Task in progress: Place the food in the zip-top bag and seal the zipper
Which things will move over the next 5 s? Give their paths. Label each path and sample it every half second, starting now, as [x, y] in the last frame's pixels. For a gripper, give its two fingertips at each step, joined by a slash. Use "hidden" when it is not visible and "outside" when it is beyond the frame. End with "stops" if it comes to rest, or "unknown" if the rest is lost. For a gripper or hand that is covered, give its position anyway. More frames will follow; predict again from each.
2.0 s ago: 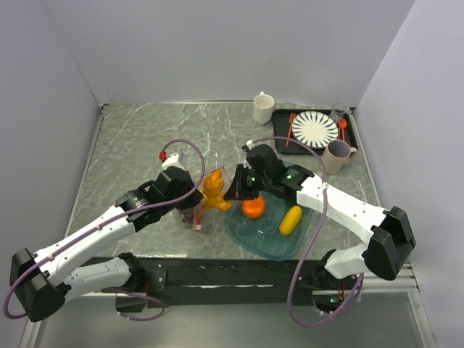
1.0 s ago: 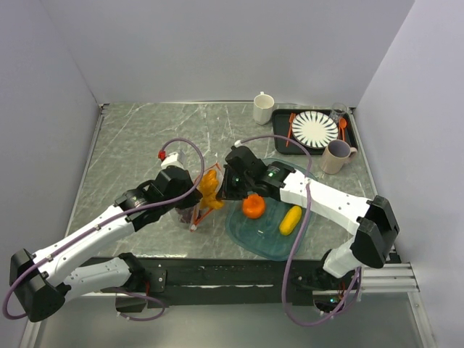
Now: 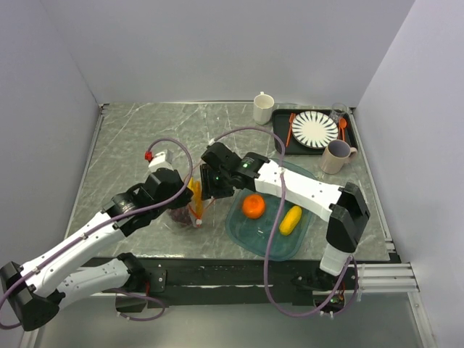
round orange: [253, 207] [253, 207] [251, 210] [247, 219] [246, 221] [244, 221] [242, 219] [246, 210] [237, 198] [212, 197] [202, 197]
robot's right gripper: [203, 198]/[214, 197] [249, 187]/[268, 192] [247, 199]/[264, 207] [246, 205]/[262, 213] [248, 206]/[264, 214] [242, 219]/[259, 226] [243, 221]/[249, 223] [249, 210]/[257, 212] [240, 198]/[248, 200] [210, 201]/[219, 201] [200, 198]/[216, 196]

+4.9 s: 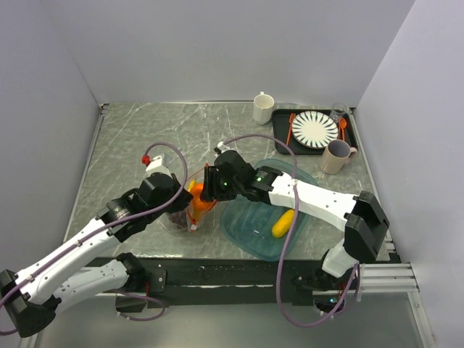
clear zip-top bag with orange zipper: [192, 201] [192, 202] [191, 203] [187, 195] [161, 195] [172, 207] [181, 210] stops
knobbly yellow-orange toy food: [194, 200] [193, 200] [192, 201] [190, 190] [153, 195] [165, 205] [172, 210] stops
purple grape bunch: [179, 215] [178, 216] [177, 217] [183, 201] [148, 217] [156, 226] [161, 227] stops
round orange: [202, 196] [203, 197] [203, 198] [194, 195] [167, 197] [180, 209] [188, 212] stops
robot's left gripper: [191, 196]/[191, 196] [186, 195]/[186, 195] [186, 196]/[186, 196] [174, 193]/[174, 193] [140, 182]/[140, 182] [169, 201]/[169, 201] [180, 196]/[180, 196] [182, 196]/[182, 196] stops
robot's right gripper: [201, 197]/[214, 196] [212, 192]/[235, 191] [221, 203]/[222, 203] [204, 189]/[204, 189] [184, 184]/[184, 184] [208, 208]/[208, 208] [234, 198]/[251, 198] [265, 197]/[281, 201] [260, 183]/[277, 193] [262, 176]/[277, 188] [263, 179]/[276, 188]

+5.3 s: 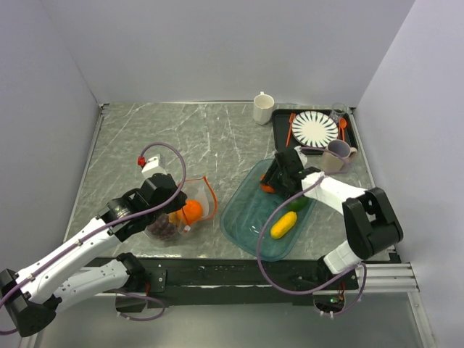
small red-orange pumpkin: [270, 183] [255, 182] [231, 201] [199, 197] [195, 198] [192, 198] [188, 196] stops
robot's right gripper: [263, 182]/[276, 191] [249, 186]/[262, 191] [226, 208]/[240, 209] [195, 206]/[209, 204] [188, 202]/[208, 199] [206, 191]/[211, 191] [193, 208]/[194, 208] [194, 203]/[197, 202] [185, 204]/[187, 203] [220, 182]/[240, 183] [273, 175]/[296, 182]

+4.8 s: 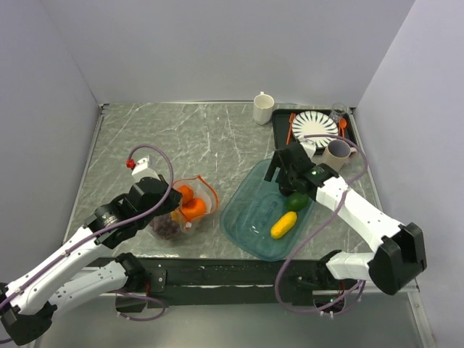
dark round plum: [288, 187] [288, 187] [288, 187] [286, 187] [273, 189] [248, 191] [215, 198] [194, 206] [189, 211] stops
robot's right gripper: [269, 177]/[292, 185] [277, 179]/[300, 183] [279, 183]/[300, 186] [280, 184]/[297, 187] [267, 186]/[284, 188] [242, 188]/[259, 188] [207, 195]/[222, 194] [185, 205]/[200, 203] [179, 215]/[197, 209] [195, 200]/[207, 197] [199, 210]/[199, 210]

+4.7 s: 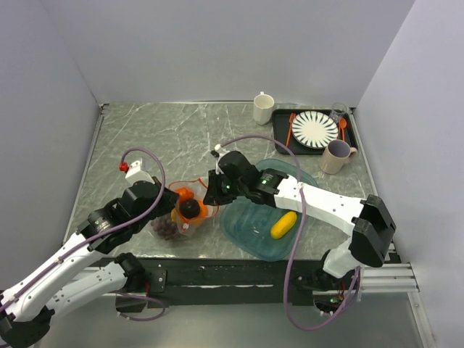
green avocado: hidden hidden hidden [297, 201] [296, 200] [295, 197] [293, 193] [287, 190] [276, 187] [249, 190] [219, 200]
robot's right gripper: [204, 202]/[205, 202] [191, 214]/[191, 214] [184, 211]/[186, 210] [250, 172]/[269, 178] [282, 183]/[300, 195] [287, 189]/[303, 201] [284, 194]/[302, 203] [277, 184]/[295, 188] [268, 185]/[286, 189] [235, 188]/[251, 189] [196, 200]/[212, 197]

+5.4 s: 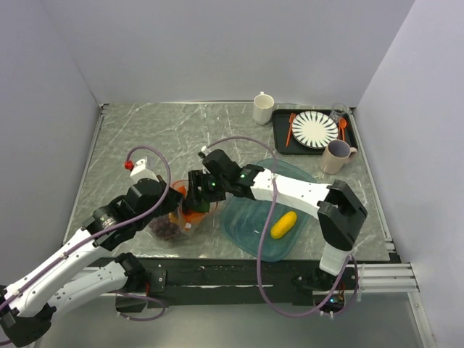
clear zip-top bag with orange zipper: [183, 211] [183, 211] [182, 212] [183, 211] [183, 210] [179, 204] [167, 189] [169, 202] [177, 206] [181, 208] [182, 209]
knobbly yellow-orange toy food: [175, 216] [173, 216] [172, 217] [173, 217] [173, 217] [174, 207] [177, 182] [157, 217] [165, 216] [170, 216] [171, 217]
purple grape bunch: [165, 228] [164, 229] [166, 231] [167, 231] [167, 231] [170, 226] [177, 212] [161, 230] [165, 229] stops
round orange: [194, 212] [193, 212] [193, 212] [194, 211] [194, 210] [191, 204] [184, 187] [178, 198] [186, 199] [192, 200] [192, 200]
small red-orange pumpkin: [178, 195] [175, 194] [173, 195] [174, 195] [174, 195] [172, 190] [164, 177] [157, 191] [165, 193] [171, 194] [171, 195]
green avocado: [198, 203] [190, 202] [192, 202] [191, 203] [191, 203] [184, 201] [165, 197] [170, 207] [178, 207] [184, 207] [184, 208]
robot's left gripper: [181, 194]/[181, 194] [177, 197]/[177, 197] [172, 194]/[172, 194] [172, 194]/[172, 194] [172, 194]/[172, 194] [170, 194]/[170, 194] [146, 190]/[146, 190] [164, 196]/[164, 196] [175, 195]/[175, 195] [177, 194]/[177, 194] [179, 194]/[179, 194]
robot's right gripper: [186, 204]/[203, 202] [176, 204]/[193, 199] [179, 205]/[200, 198] [194, 189]/[218, 183] [207, 197]/[220, 194] [210, 196]/[210, 196] [189, 174]/[189, 174] [193, 195]/[193, 195] [206, 190]/[231, 186] [264, 210]/[287, 220] [271, 210]/[293, 222]

